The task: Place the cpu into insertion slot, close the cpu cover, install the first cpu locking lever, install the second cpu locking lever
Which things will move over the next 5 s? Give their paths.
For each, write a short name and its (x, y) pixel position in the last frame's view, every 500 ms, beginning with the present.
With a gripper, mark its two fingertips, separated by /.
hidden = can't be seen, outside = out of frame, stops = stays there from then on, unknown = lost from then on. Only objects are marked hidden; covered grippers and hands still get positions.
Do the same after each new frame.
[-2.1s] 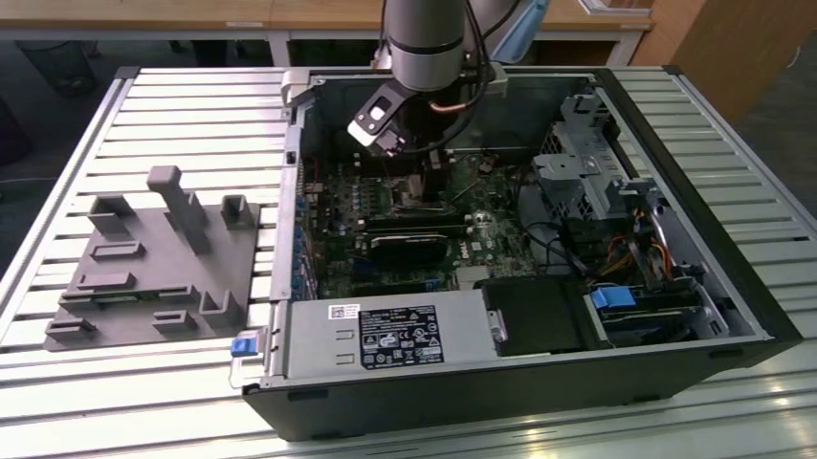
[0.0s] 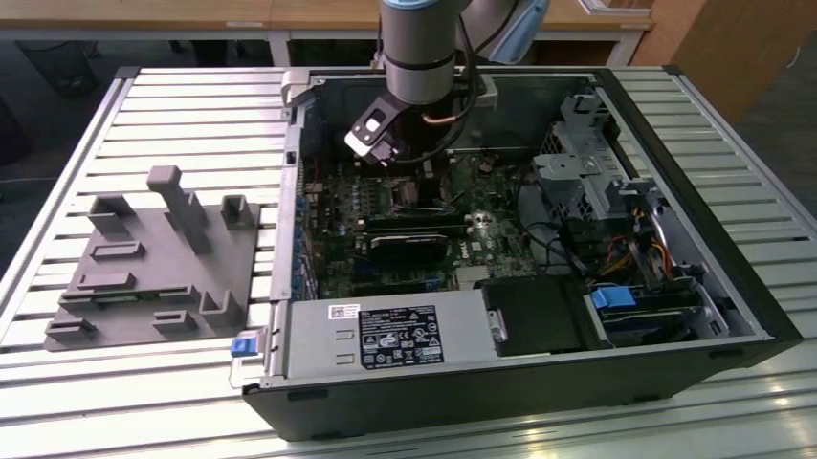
gripper: (426, 215)/(421, 193) (425, 216)/(421, 194) (425, 216)/(421, 194) (426, 218)/(421, 192) (426, 217)/(421, 191) (426, 213)/(421, 187) (426, 209)/(422, 189) (425, 202)/(424, 194) stops

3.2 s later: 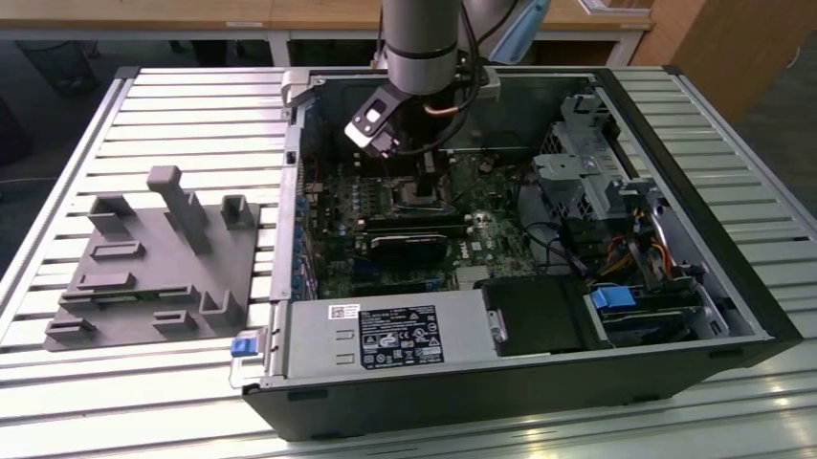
gripper: (426, 206)/(423, 192) (425, 200)/(424, 195) (425, 198)/(424, 196) (425, 197)/(424, 196) (425, 197)/(424, 196) (425, 196)/(424, 195) (425, 194)/(425, 193) stops

